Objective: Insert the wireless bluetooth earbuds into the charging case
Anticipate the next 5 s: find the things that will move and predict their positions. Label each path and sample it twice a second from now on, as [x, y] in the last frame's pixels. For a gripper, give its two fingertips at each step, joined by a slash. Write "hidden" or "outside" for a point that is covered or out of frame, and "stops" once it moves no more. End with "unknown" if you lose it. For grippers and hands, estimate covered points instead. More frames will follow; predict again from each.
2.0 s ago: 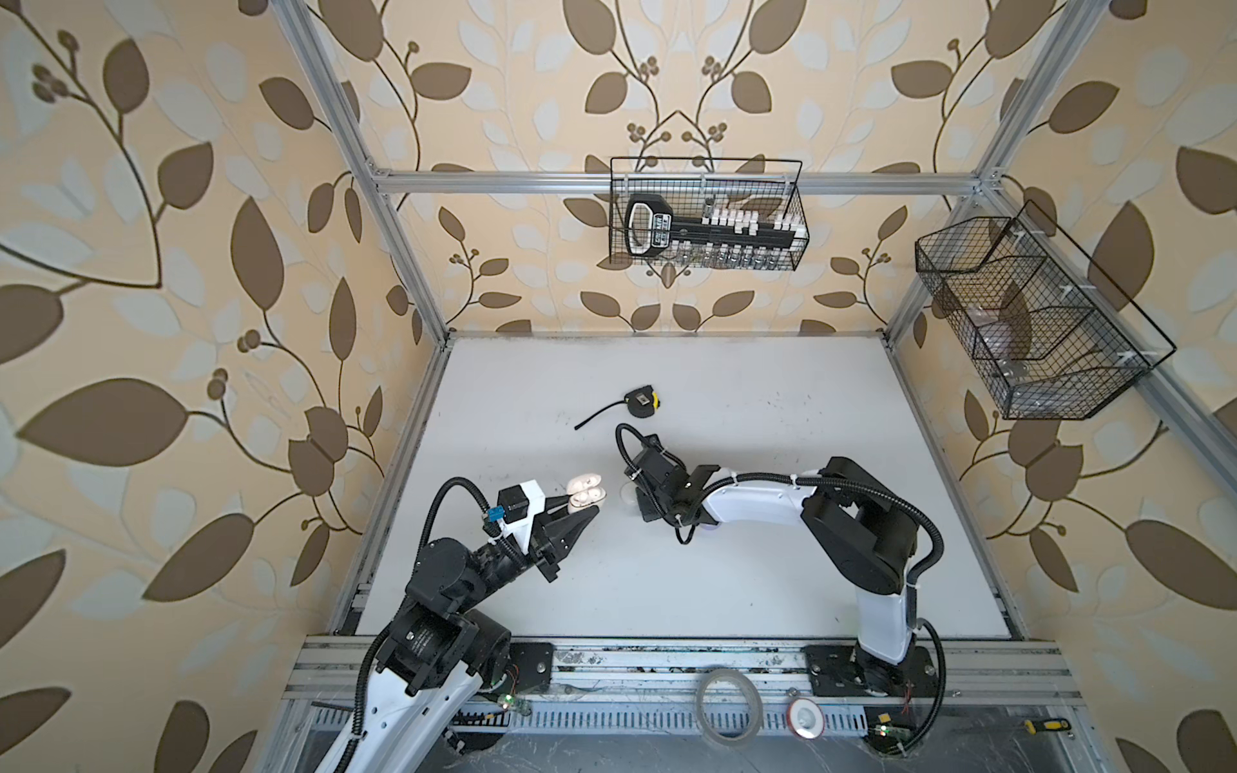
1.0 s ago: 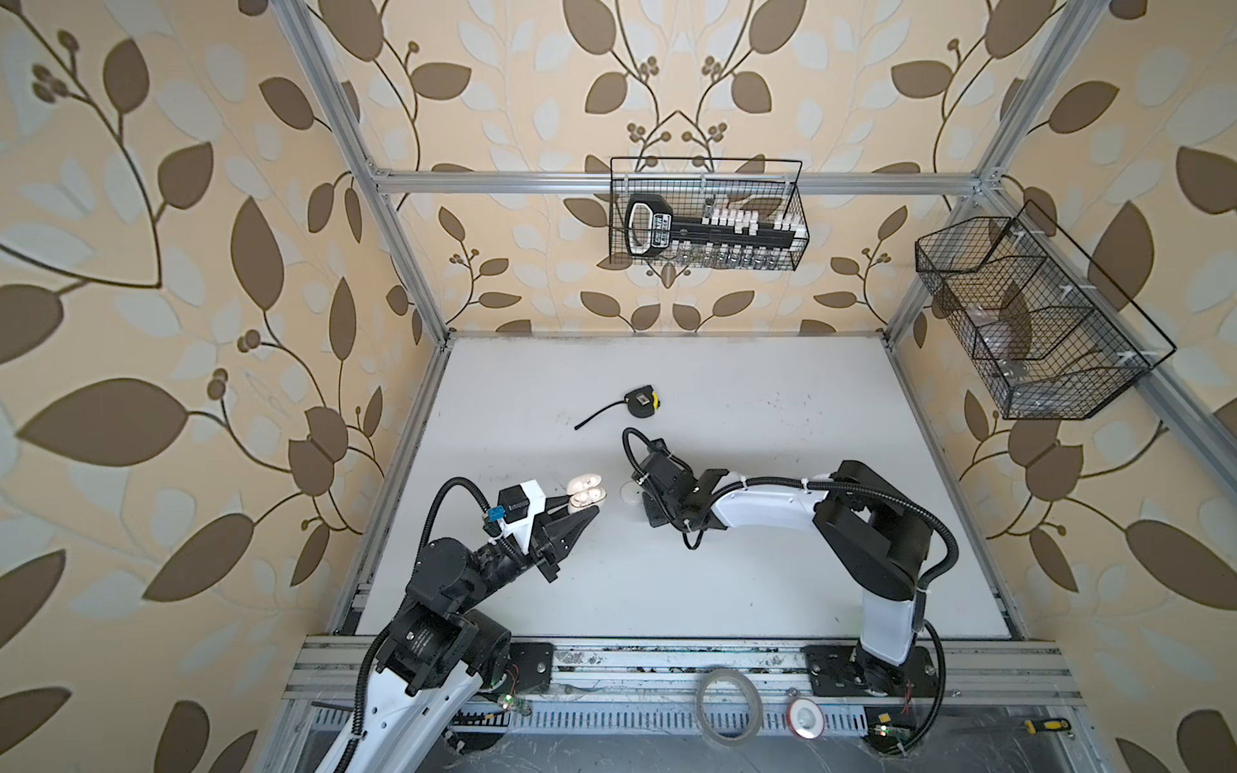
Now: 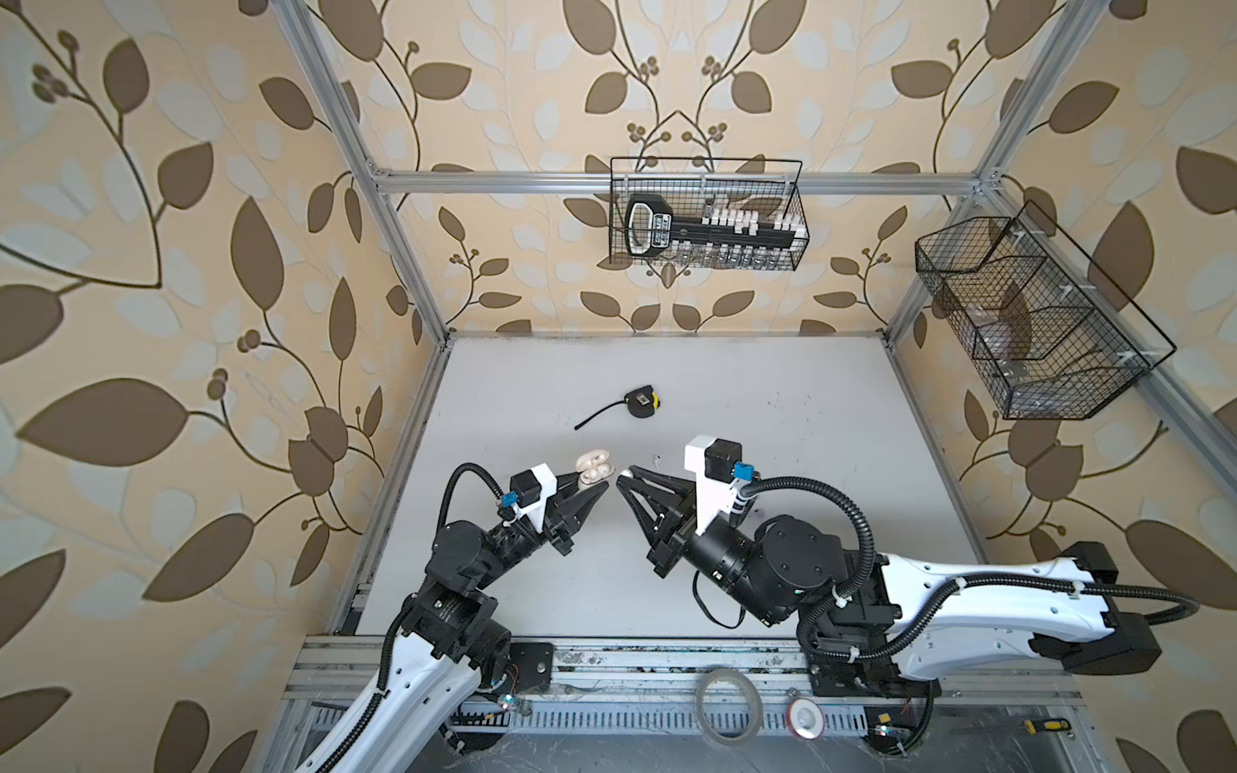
pink charging case: [593, 468] [585, 456] [573, 454] stops
pink earbud: [624, 475] [604, 463] [586, 454] hidden hidden hidden hidden hidden hidden hidden [582, 461]
robot's right gripper: [621, 478]/[627, 473] [599, 467]/[604, 463] [577, 456]/[583, 453] [558, 449]/[564, 445] [557, 449]/[563, 446] [557, 459]/[563, 455] [559, 458]/[565, 454] [565, 450]/[570, 447] [560, 459]/[566, 456] [563, 458]/[569, 455] [625, 445]/[631, 442]

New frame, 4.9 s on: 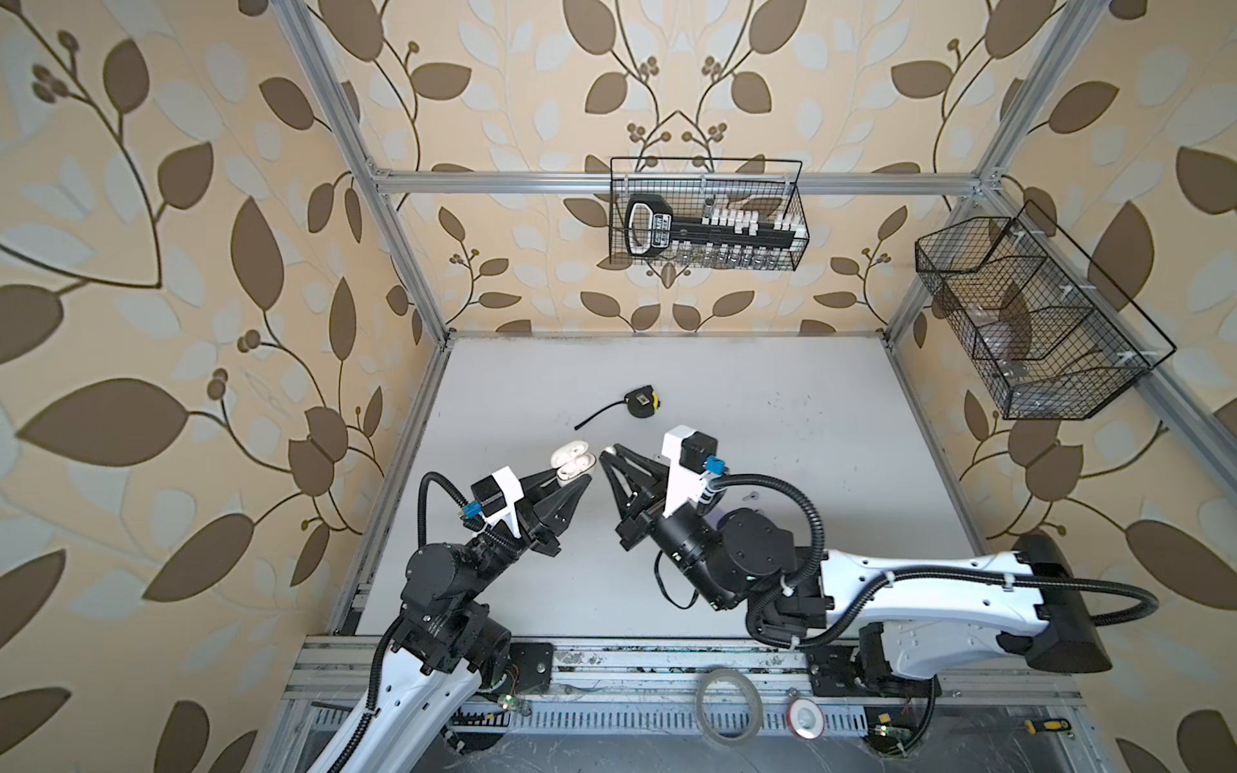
robot's right gripper: [604, 454]/[610, 451] [693, 483]/[698, 482] [671, 519]/[676, 518] [660, 530]/[665, 529] [654, 521]/[674, 510] [660, 533]/[677, 519] [657, 541]/[674, 526] stops

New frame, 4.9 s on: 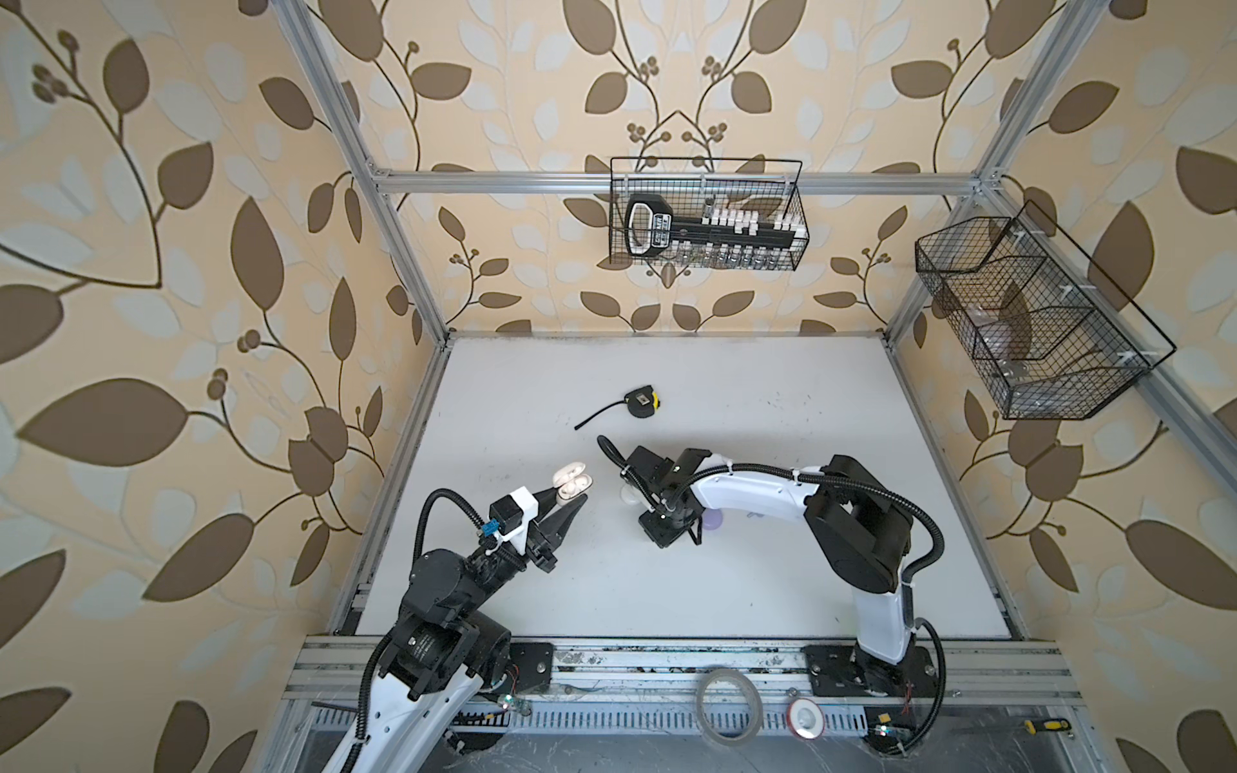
pink charging case: [572, 479] [574, 479] [597, 475] stops
pink earbud: [582, 481] [584, 481] [607, 477] hidden hidden hidden hidden hidden hidden hidden [611, 489]
pink earbud: hidden hidden [669, 462] [638, 463] [608, 465] [590, 467] [586, 468] [586, 468] [586, 471] [588, 477] [591, 489]
robot's left gripper: [574, 483]/[585, 494] [576, 482]/[586, 494] [600, 477]/[608, 490] stops
robot's right gripper: [660, 537]/[667, 531] [665, 531]/[671, 527] [668, 467]/[673, 464] [639, 456]/[644, 453] [599, 472]/[605, 468] [586, 472]/[592, 467] [587, 469]/[592, 465] [586, 472]/[592, 468] [588, 475]/[594, 471] [586, 479]/[592, 474] [593, 490]/[615, 472]

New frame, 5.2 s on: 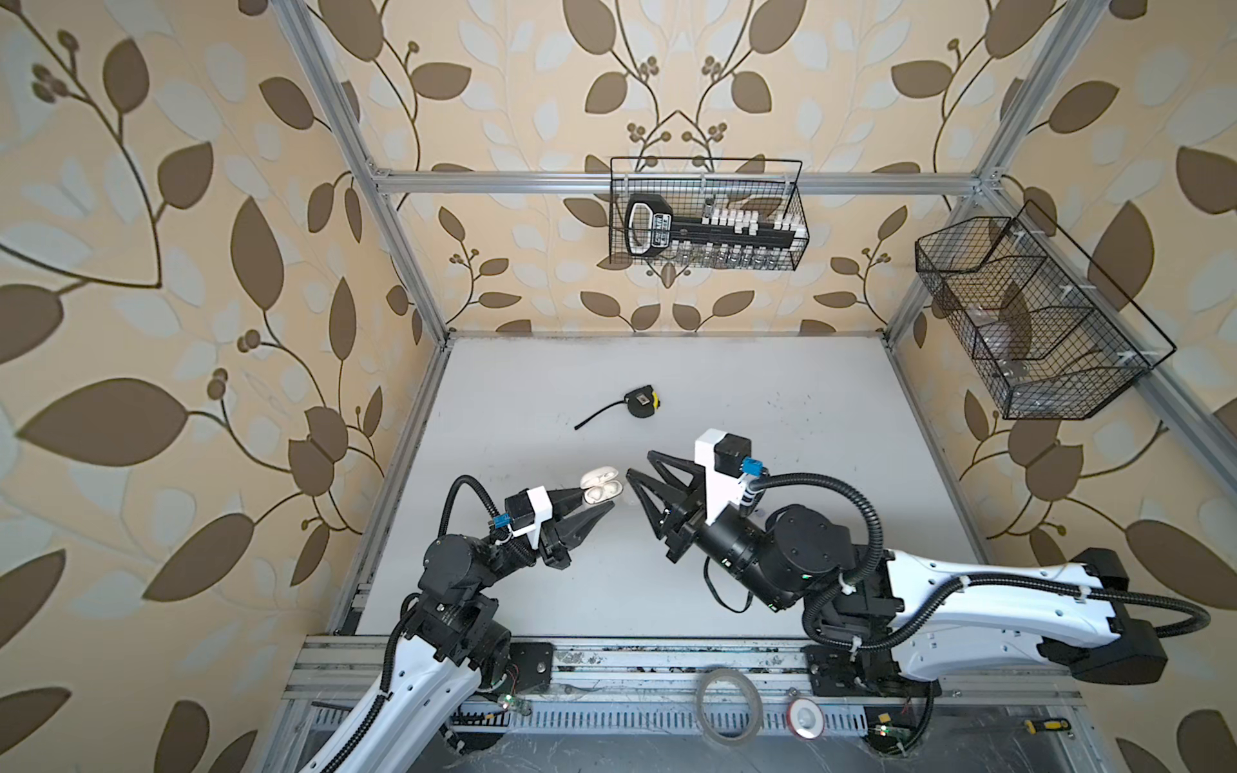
pink charging case: [601, 485] [622, 528] [624, 533] [598, 464] [555, 425] stops
pink earbud: [611, 489] [630, 533] hidden hidden hidden hidden hidden hidden hidden hidden hidden
pink earbud: [593, 495] [613, 535] hidden hidden hidden hidden hidden hidden hidden hidden hidden
robot's left gripper: [605, 486]/[612, 502] [622, 527]/[625, 544] [628, 526]/[630, 543] [602, 443]/[612, 450] [554, 438]/[562, 433] [555, 438]/[563, 430] [534, 444]/[560, 417] [491, 427]/[529, 408] [498, 449]/[535, 428] stops
robot's right gripper: [630, 471]/[648, 456] [648, 459]/[662, 448] [614, 513]/[622, 495] [694, 461]/[708, 451] [723, 464]/[743, 460] [661, 505]/[682, 487] [639, 520]/[660, 496] [621, 508]/[643, 484] [617, 518]/[640, 493] [607, 478]/[631, 462] [628, 462]/[636, 457]

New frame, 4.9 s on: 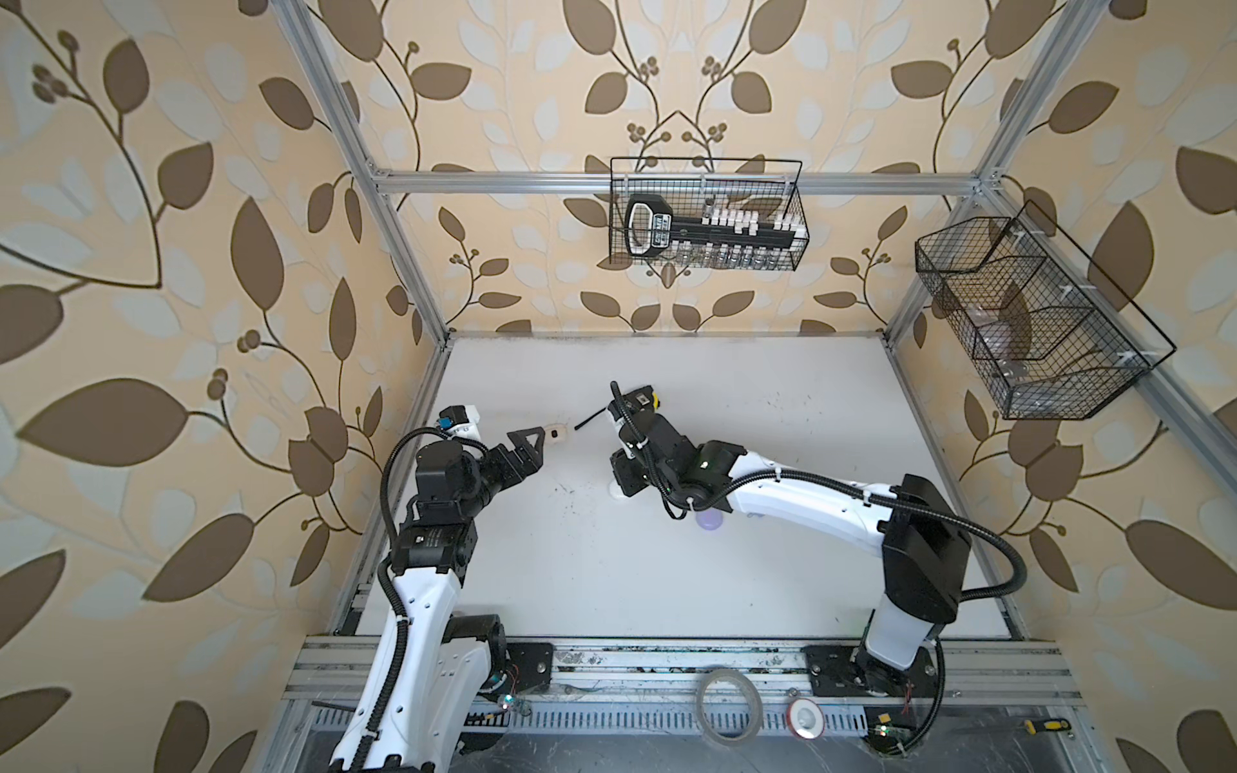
robot's right gripper: [615, 459]/[627, 452] [616, 463]/[620, 460] [606, 466]/[613, 460] [616, 474]/[623, 469] [644, 496]/[650, 491] [638, 513]/[644, 508] [624, 519]/[632, 513] [585, 499]/[595, 494] [571, 483]/[601, 462] [619, 492]/[630, 452] [617, 515]/[622, 475]

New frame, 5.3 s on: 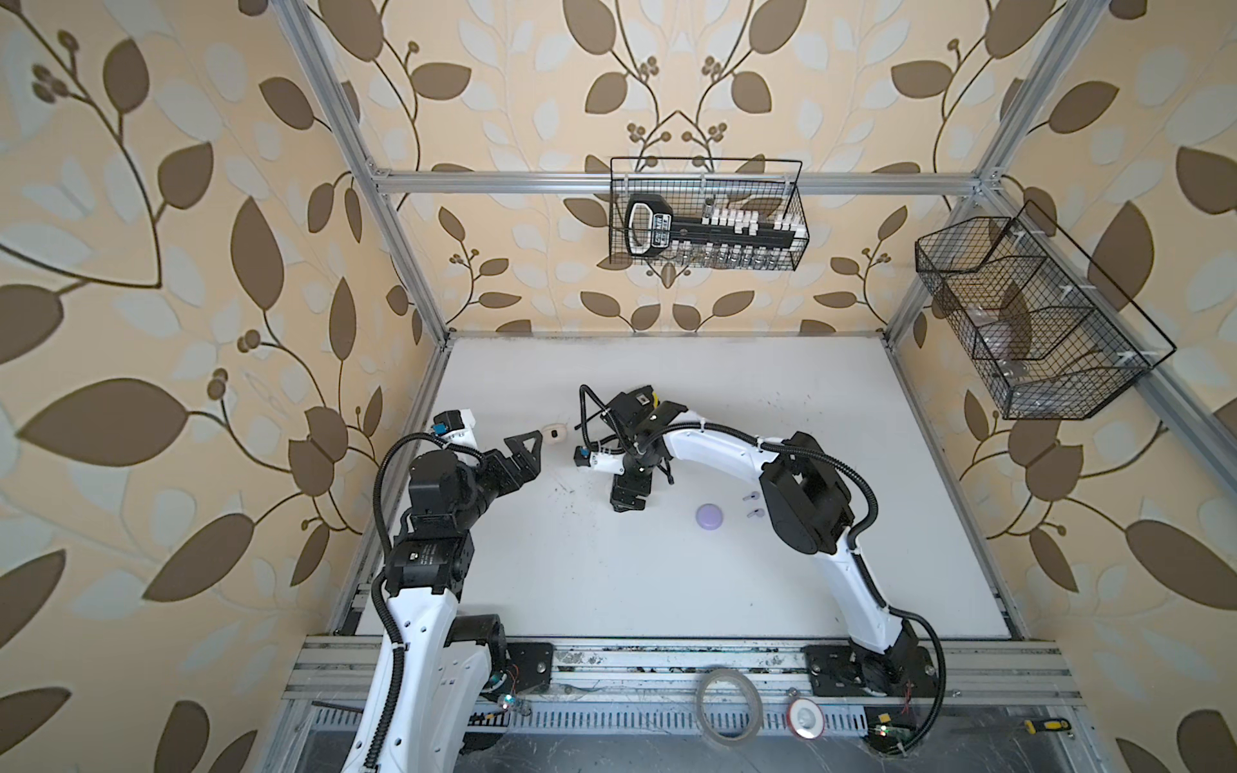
white round charging case: hidden hidden hidden hidden hidden [661, 460] [642, 476] [627, 473] stops
robot's left gripper: [499, 451]/[538, 435] [499, 451]/[538, 435] [499, 451]/[538, 435] [499, 451]/[538, 435] [538, 438]/[567, 433] [606, 459]/[625, 480] [613, 467]/[628, 487] stops
robot's right gripper: [617, 508]/[623, 469] [611, 503]/[614, 472] [613, 505]/[615, 481] [613, 501]/[615, 481] [645, 469]/[655, 445] [657, 470]/[671, 443] [636, 487]/[646, 460] [615, 488]/[625, 461] [609, 485]/[619, 459] [607, 504]/[617, 463] [626, 500]/[631, 459]

